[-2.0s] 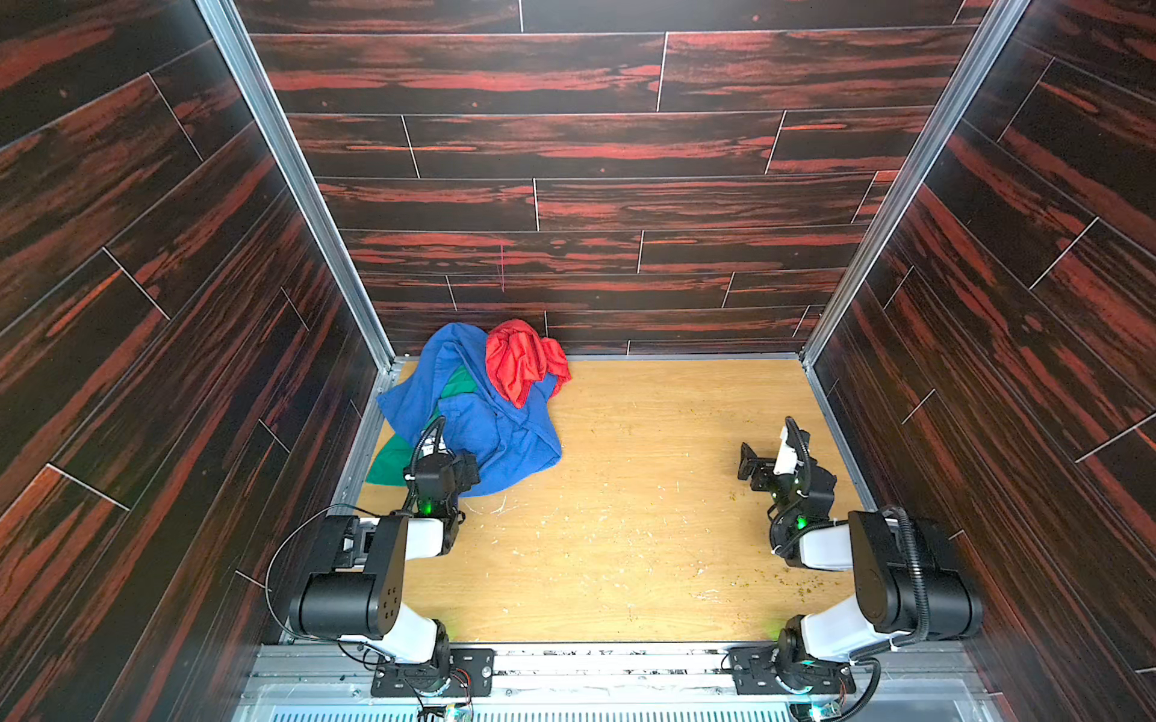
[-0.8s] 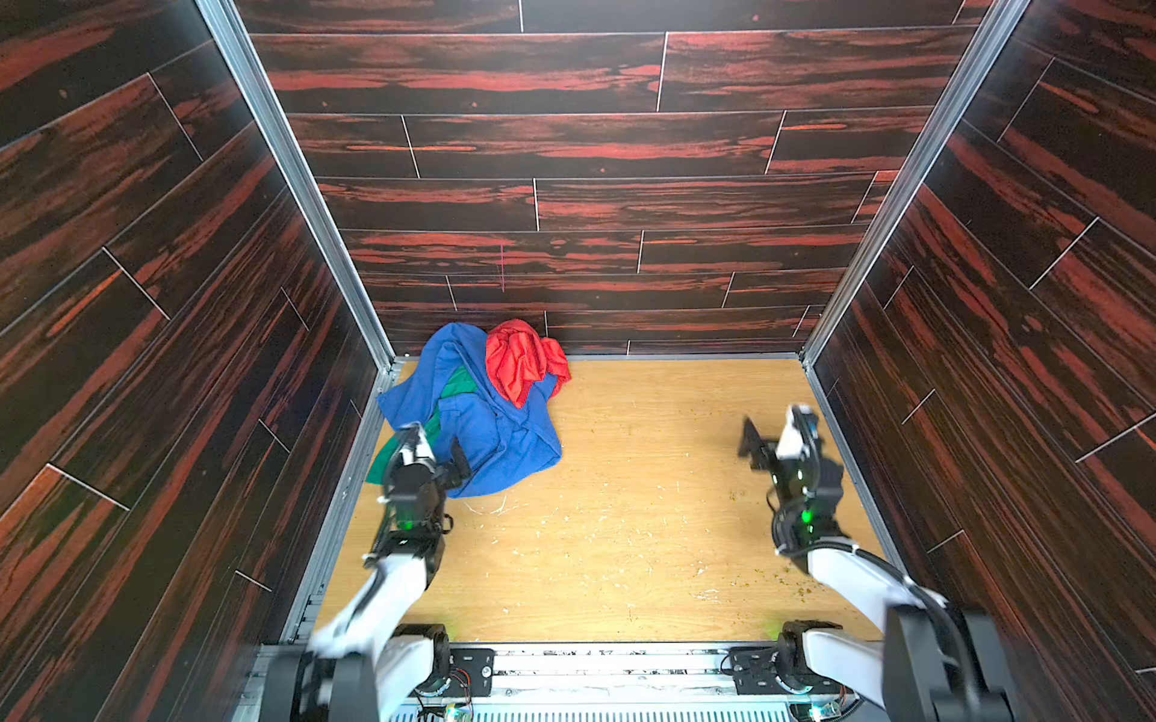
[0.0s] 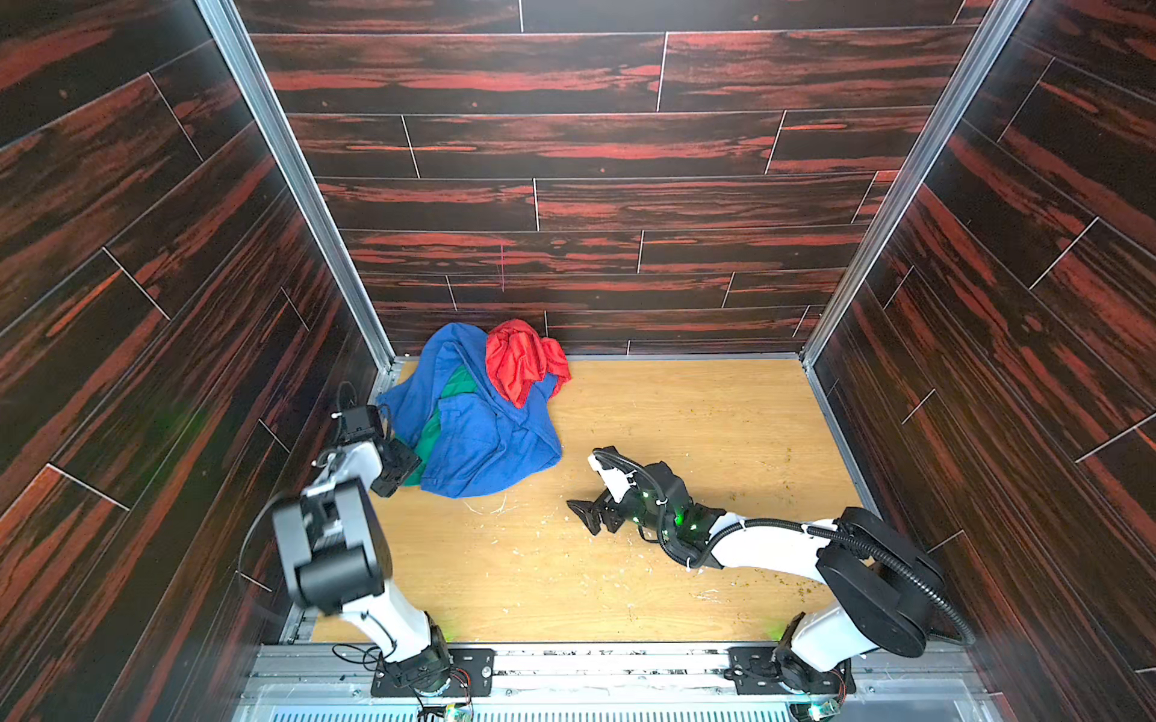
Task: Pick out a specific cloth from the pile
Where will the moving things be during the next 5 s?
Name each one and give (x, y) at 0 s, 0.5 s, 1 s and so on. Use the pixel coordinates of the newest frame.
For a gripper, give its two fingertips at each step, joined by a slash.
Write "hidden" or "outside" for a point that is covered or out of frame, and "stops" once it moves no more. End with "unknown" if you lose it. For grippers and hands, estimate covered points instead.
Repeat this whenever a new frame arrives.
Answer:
green cloth: (426, 426) (430, 426) (431, 414) (478, 319) (590, 331) (616, 397) (613, 415) (608, 417) (603, 416) (618, 325) (798, 338)
blue cloth: (473, 417) (473, 417) (476, 417) (489, 422) (493, 417) (494, 413) (505, 413) (508, 413) (508, 413) (520, 413) (524, 412)
robot's left gripper: (397, 482)/(415, 463) (394, 478)/(409, 461) (401, 454)/(402, 453) (432, 208)/(433, 207) (662, 184)/(664, 184) (677, 296)/(686, 298) (564, 392)/(608, 413) (475, 457)/(526, 474) (464, 459)/(517, 474) (454, 422)/(510, 436) (479, 377)/(533, 398)
robot's right gripper: (568, 504)/(596, 474) (560, 503)/(588, 470) (561, 501)/(590, 468) (596, 463)/(630, 449) (640, 454)/(677, 452) (678, 474)/(718, 476) (649, 459)/(689, 458) (622, 422)/(656, 407) (628, 415)/(629, 415) (681, 237)/(682, 236) (779, 208)/(782, 208)

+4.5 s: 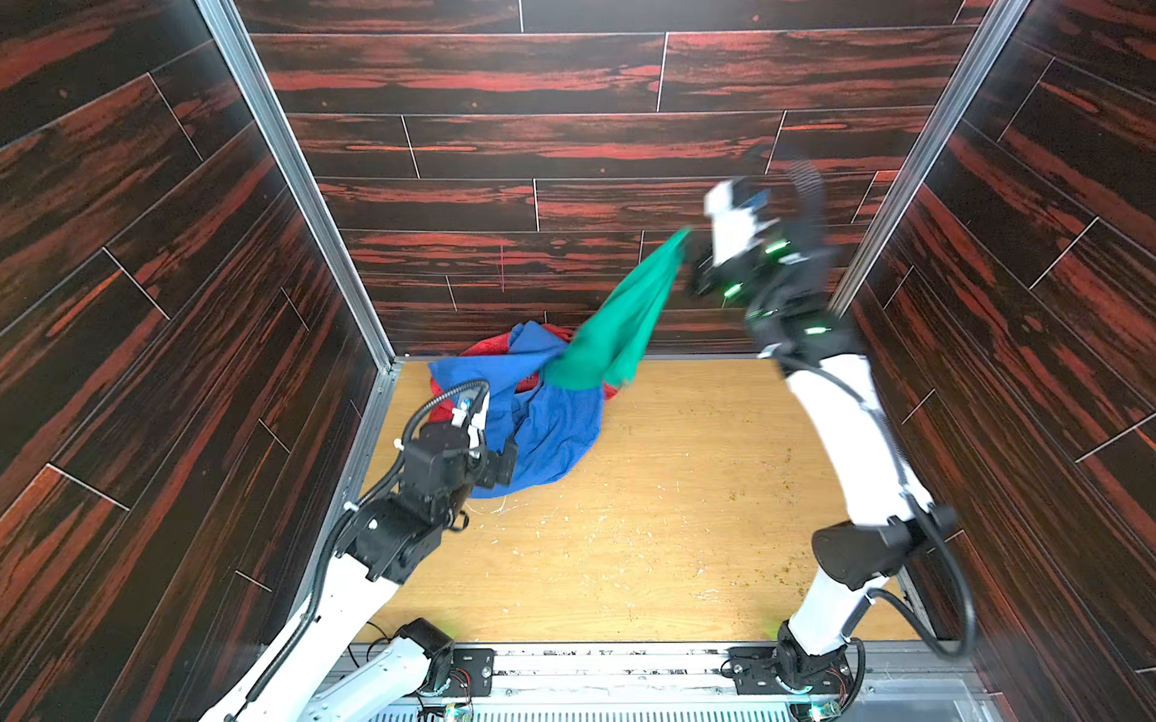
green cloth: (618, 325) (798, 338) (721, 401) (726, 430) (733, 451) (732, 455) (735, 452) (738, 451) (732, 450) (713, 420) (730, 431)
robot's left gripper: (454, 422)/(510, 436) (479, 377)/(533, 398) (507, 405)/(553, 431) (545, 397)/(583, 431) (569, 432)/(597, 473) (564, 427)/(593, 470) stops
robot's right gripper: (681, 237)/(682, 236) (779, 208)/(782, 208) (747, 363)/(748, 364) (781, 367)/(783, 368) (733, 389)/(735, 390) (724, 431)/(763, 442) (709, 466)/(754, 468) (697, 468)/(737, 453) (707, 461)/(715, 459) (707, 416)/(710, 417) (738, 422)/(740, 424)

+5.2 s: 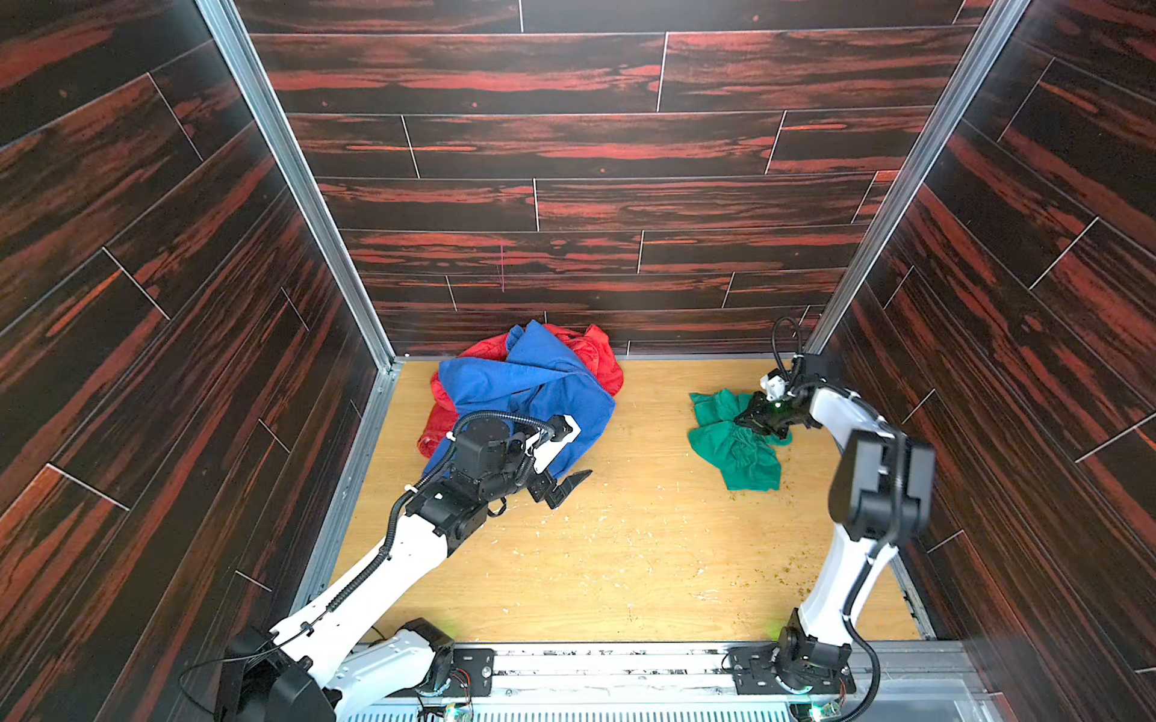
green cloth: (739, 439) (742, 444) (748, 448) (748, 448) (747, 443) (742, 420) (762, 368) (771, 389) (755, 417) stops
robot's right gripper: (736, 421)/(739, 423) (734, 424)/(751, 434) (747, 412)/(786, 421) (732, 434)/(768, 415) (730, 444)/(765, 431) (737, 431)/(743, 430) (778, 360)/(786, 360) (785, 388)/(793, 388) (758, 407)/(766, 407) (745, 418)/(763, 419) (747, 399)/(777, 401)

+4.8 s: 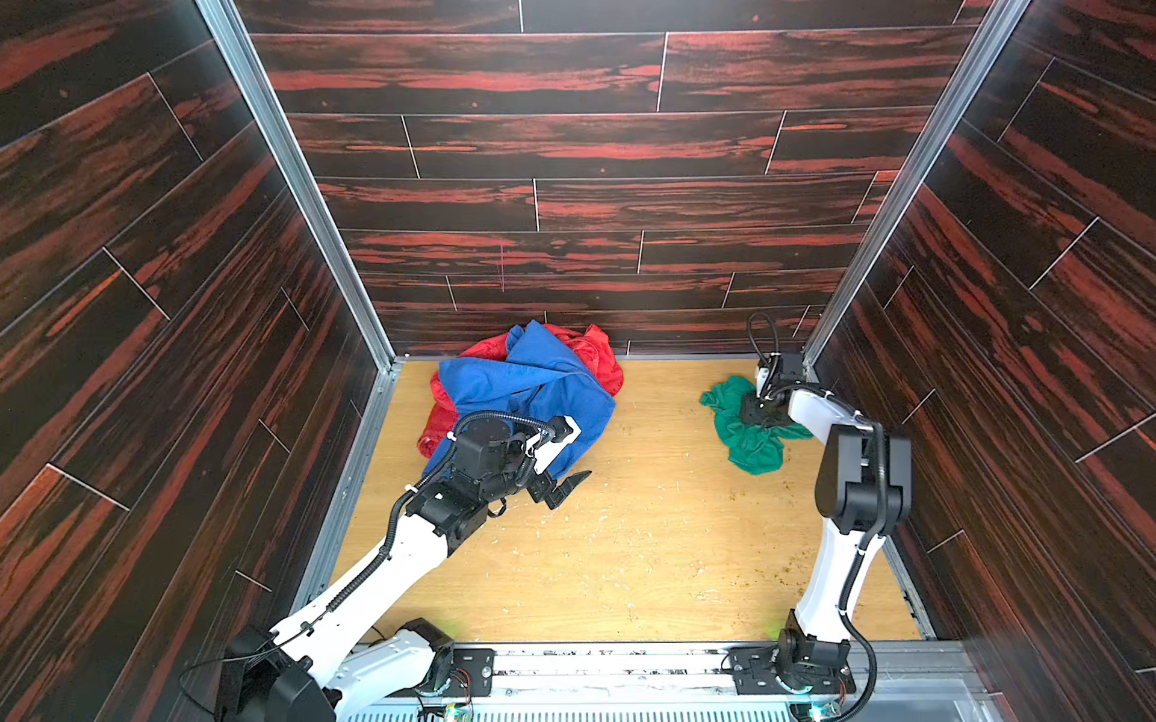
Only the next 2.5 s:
robot's left gripper: (560, 430)/(588, 472) (559, 431)/(588, 473) (501, 393)/(547, 425) (409, 461)/(460, 454) (406, 479)/(452, 467) (407, 459)/(450, 444)
robot's right gripper: (744, 413)/(768, 415) (751, 382)/(794, 384) (770, 398)/(818, 405) (782, 449)/(831, 465) (753, 469)/(797, 477) (738, 446)/(782, 445)

